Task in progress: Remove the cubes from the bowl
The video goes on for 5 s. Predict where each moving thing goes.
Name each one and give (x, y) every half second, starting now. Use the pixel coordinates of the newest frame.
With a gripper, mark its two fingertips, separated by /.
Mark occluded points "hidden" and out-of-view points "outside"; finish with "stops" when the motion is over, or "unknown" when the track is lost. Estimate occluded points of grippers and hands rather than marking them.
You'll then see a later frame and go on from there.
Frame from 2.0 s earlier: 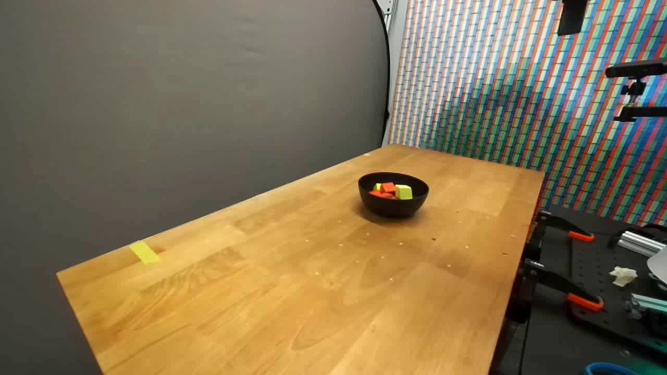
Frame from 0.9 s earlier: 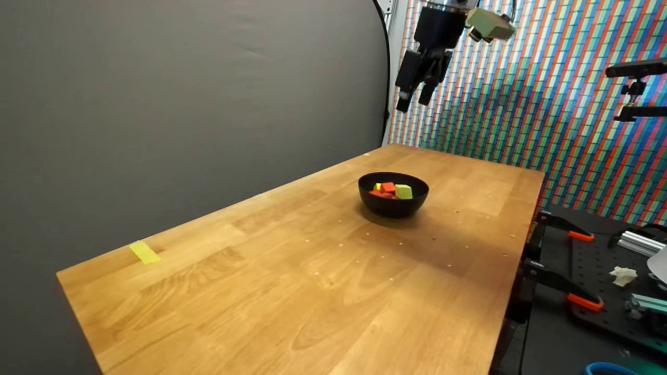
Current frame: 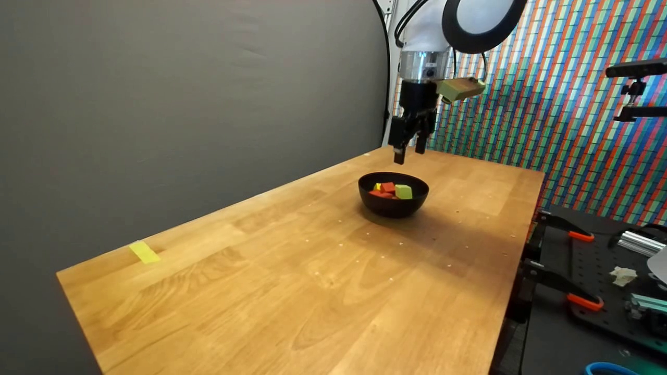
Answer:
pale yellow-green cube: (403, 193) (403, 193) (407, 191) (395, 184) (349, 182) (317, 225) (307, 238) stops
gripper: (418, 154)/(399, 164) (406, 178)/(388, 187) (412, 189)/(402, 193) (402, 184)/(393, 186) (354, 174)/(344, 177) (335, 211)/(324, 217) (338, 161)/(311, 169) (375, 150)/(344, 152) (396, 169)/(368, 169) (401, 184)/(375, 184) (394, 192)/(380, 193)

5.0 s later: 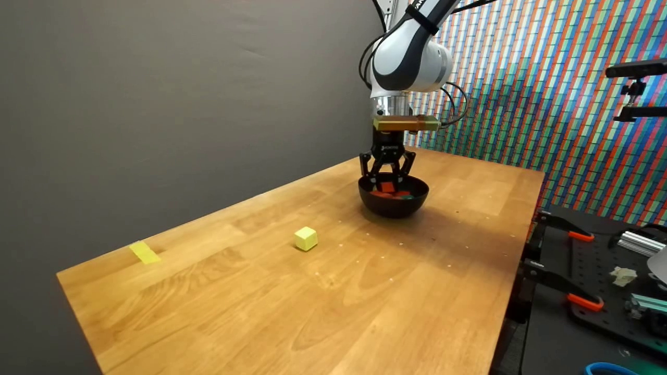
small flat red block: (388, 187) (367, 157) (321, 170) (308, 191) (296, 209) stops
yellow block: (382, 190) (382, 190) (382, 190) (382, 190) (382, 190) (382, 190) (382, 189) (382, 189) (373, 180) (359, 166) (346, 153)
gripper: (394, 192)/(380, 193) (374, 156)/(359, 157) (329, 172)/(314, 174) (314, 202)/(296, 206) (341, 150)/(311, 155) (394, 155)/(368, 161) (406, 182)/(385, 185) (396, 193)/(372, 193) (388, 195)/(373, 194) (393, 167)/(378, 169) (361, 145)/(347, 147)

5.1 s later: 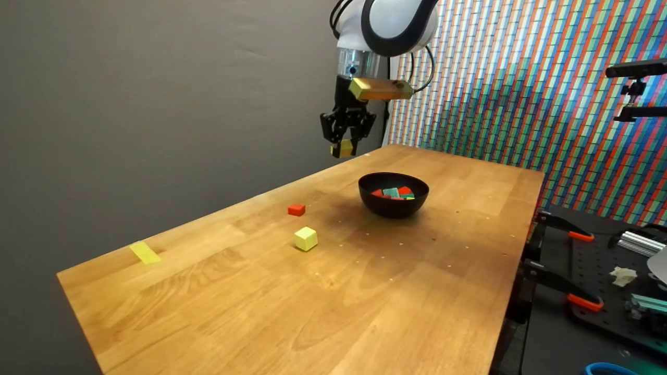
yellow block: (342, 149) (331, 172) (321, 195) stops
angular red block: (377, 195) (377, 195) (377, 195) (377, 195) (377, 195) (377, 195) (377, 195) (374, 192) (366, 185) stops
gripper: (351, 154)/(337, 156) (325, 181)/(312, 185) (328, 176)/(308, 182) (356, 149)/(328, 154) (398, 168)/(376, 168) (417, 187)/(390, 187) (415, 198)/(395, 198) (412, 203)/(390, 204) (394, 206)/(391, 206) (392, 198)/(388, 198) (399, 184)/(385, 185)

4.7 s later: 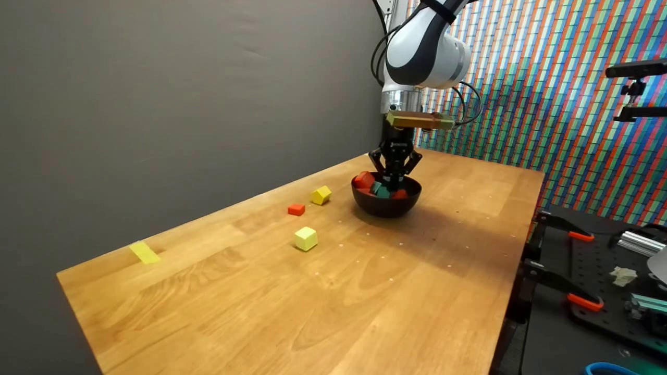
teal block: (380, 191) (381, 193) (382, 195) (382, 195) (382, 195) (382, 195) (377, 195) (373, 196) (375, 190) (384, 172) (392, 153)
rounded red block: (399, 196) (399, 196) (399, 196) (399, 196) (399, 196) (398, 195) (392, 194) (385, 193) stops
angular red block: (364, 180) (367, 182) (370, 184) (370, 184) (368, 184) (367, 184) (361, 185) (355, 186) stops
gripper: (394, 191)/(390, 191) (404, 183)/(382, 184) (400, 191)/(385, 193) (390, 192)/(386, 193) (396, 191)/(379, 195) (390, 191)/(377, 194) (384, 188)/(371, 190) (377, 194)/(364, 196) (379, 199)/(366, 201) (382, 197)/(371, 198) (386, 159)/(376, 158)

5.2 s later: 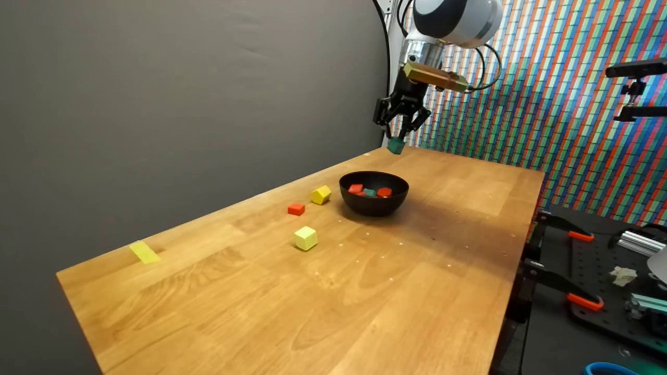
teal block: (395, 146) (429, 168) (437, 195) stops
gripper: (398, 145)/(388, 144) (432, 167)/(421, 166) (442, 184)/(421, 184) (418, 147)/(386, 141) (401, 172)/(371, 168) (388, 191)/(366, 190) (372, 194)/(350, 192) (364, 198)/(347, 196) (356, 196)/(351, 195) (373, 182)/(372, 181) (386, 182)/(371, 178)

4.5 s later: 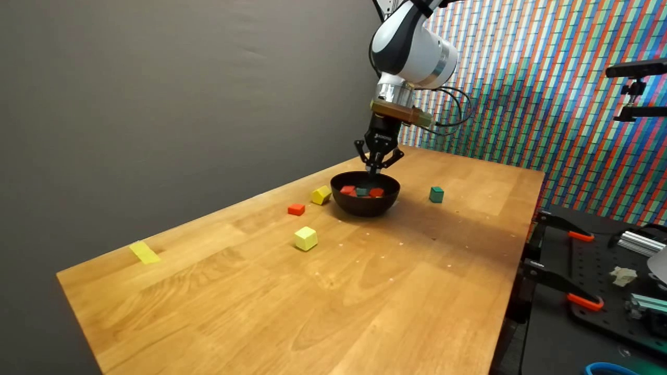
gripper: (371, 183)/(370, 182) (385, 181)/(372, 178) (399, 185)/(372, 185) (390, 182)/(378, 185) (387, 189)/(377, 193) (385, 189)/(376, 193) (381, 187)/(374, 189) (381, 186)/(372, 188) (389, 186)/(365, 194) (387, 198)/(373, 202) (384, 190)/(371, 193)

